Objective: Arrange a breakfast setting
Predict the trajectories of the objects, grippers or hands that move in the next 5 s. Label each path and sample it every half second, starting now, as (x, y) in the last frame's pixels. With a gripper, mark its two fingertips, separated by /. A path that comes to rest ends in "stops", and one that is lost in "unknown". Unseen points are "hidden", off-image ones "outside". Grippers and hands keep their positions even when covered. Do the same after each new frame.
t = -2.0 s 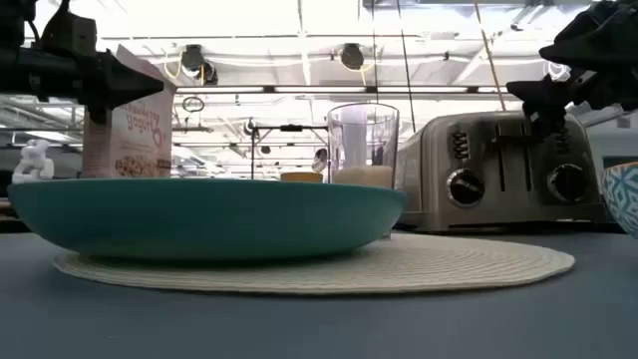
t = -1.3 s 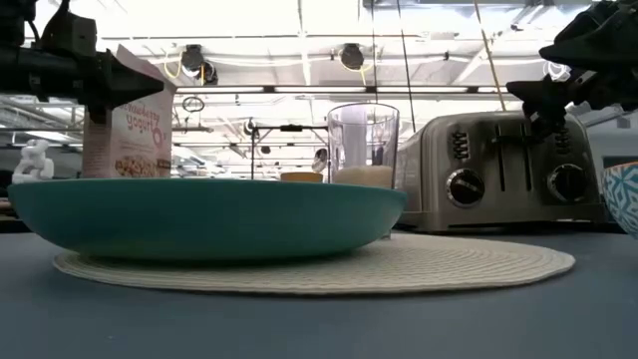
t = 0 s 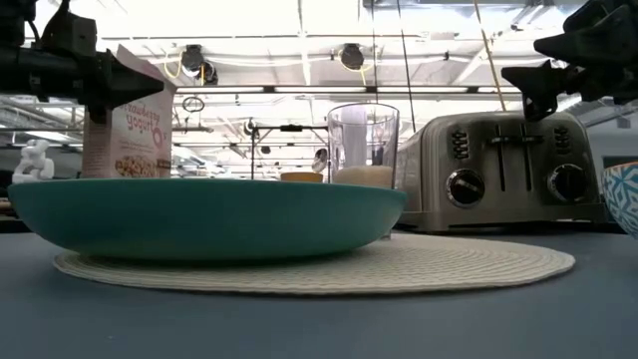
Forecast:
blue and white patterned bowl: (628, 200) (628, 200) (628, 200) (628, 200) (628, 200) (628, 200) (628, 200) (628, 200) (628, 200) (626, 198) (611, 183)
robot's right gripper: (535, 53)/(504, 78) (541, 49)/(500, 80) (540, 48)/(495, 84) (540, 38)/(495, 83) outside/(488, 42) outside/(487, 47) (628, 33)/(595, 125) outside outside outside outside

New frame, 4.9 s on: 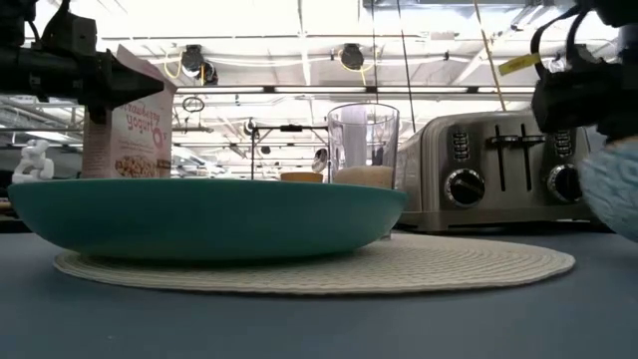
blue and white patterned bowl: (620, 190) (576, 155) (497, 138) (490, 197) (490, 198) (477, 205) (470, 208) stops
robot's left gripper: (164, 86)/(164, 85) (164, 86)/(164, 85) (164, 86)/(164, 85) (164, 86)/(164, 85) (164, 86)/(164, 85) (164, 86)/(164, 85) (164, 86)/(164, 85) (164, 86)/(164, 85) (162, 67)/(162, 65) (160, 61)/(160, 59) (161, 55)/(159, 48)
robot's right gripper: outside (541, 197)/(541, 200) (469, 180)/(469, 182) (471, 221)/(472, 223) (471, 223)/(472, 225) (456, 213)/(459, 220) (455, 182)/(455, 194) (440, 122)/(439, 137) (444, 61)/(439, 79) stops

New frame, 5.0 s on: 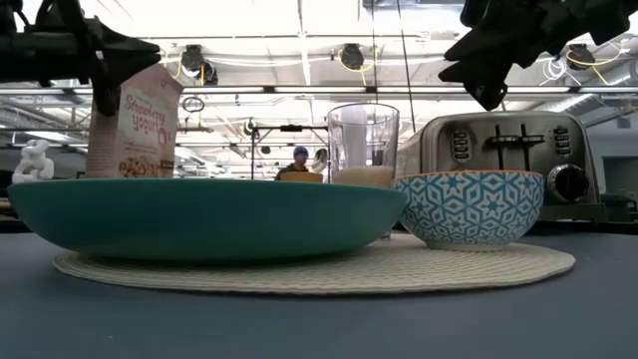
robot's left gripper: (161, 55)/(159, 48) (160, 49)/(157, 41) (160, 54)/(159, 46) (164, 67)/(156, 41) (163, 63)/(145, 19) (160, 59)/(142, 12) (173, 30)/outside outside (129, 12)/outside (122, 33)/(149, 28) (134, 59)/(157, 61)

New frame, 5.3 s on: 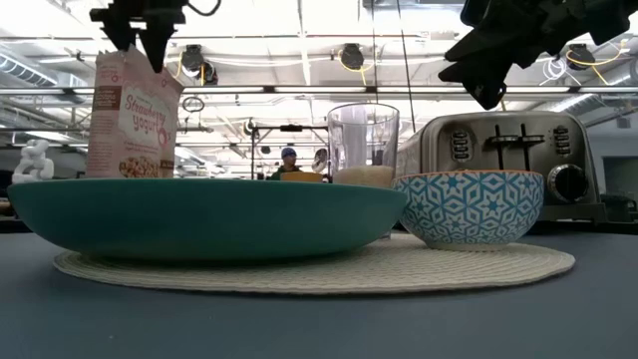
pink strawberry yogurt cereal box: (132, 143) (132, 143) (131, 143) (130, 143) (134, 142) (139, 142) (165, 112) (192, 82) (218, 52) (245, 47) (272, 43)
robot's left gripper: (138, 73)/(160, 76) (142, 79)/(161, 83) (139, 85)/(160, 91) (143, 97)/(163, 102) (151, 99)/(156, 101) (153, 100)/(153, 100) (169, 73)/(169, 73) (188, 15)/(188, 15) outside outside outside
robot's right gripper: (445, 59)/(439, 77) (445, 59)/(439, 77) (445, 59)/(439, 77) (445, 59)/(439, 77) (445, 59)/(439, 77) (445, 59)/(439, 77) (445, 59)/(439, 77) (441, 49)/(433, 65) (433, 17)/(418, 52) (422, 6)/(406, 55) (400, 15)/(403, 46)

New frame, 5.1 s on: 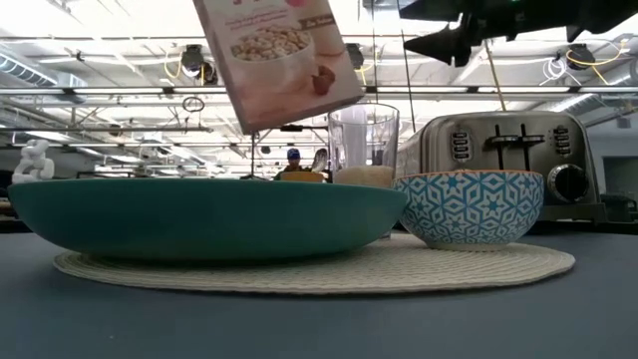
pink strawberry yogurt cereal box: (277, 42) (287, 42) (303, 36) (321, 29) (336, 23) (348, 19) (352, 13) (357, 7) (363, 9) (372, 13) (380, 15)
robot's right gripper: (398, 15)/(403, 46) (402, 2)/(398, 40) (408, 9)/(399, 51) (407, 21)/(402, 59) outside/(409, 34) outside/(436, 22) outside/(437, 35) outside/(425, 31) outside/(410, 24) outside/(401, 2) outside/(395, 4)

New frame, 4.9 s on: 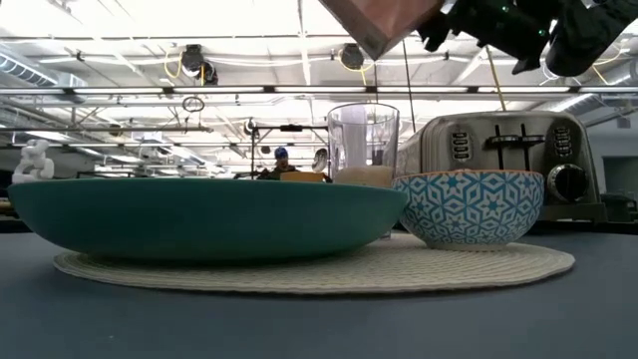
pink strawberry yogurt cereal box: (380, 15) (382, 15) (382, 15) (382, 15) (380, 15) (379, 16) (389, 13) (405, 10) (432, 9) (469, 9) (504, 9)
robot's left gripper: outside outside outside outside outside outside outside outside outside outside (267, 4)/outside
robot's right gripper: outside outside/(394, 5) outside outside outside outside outside outside outside outside outside

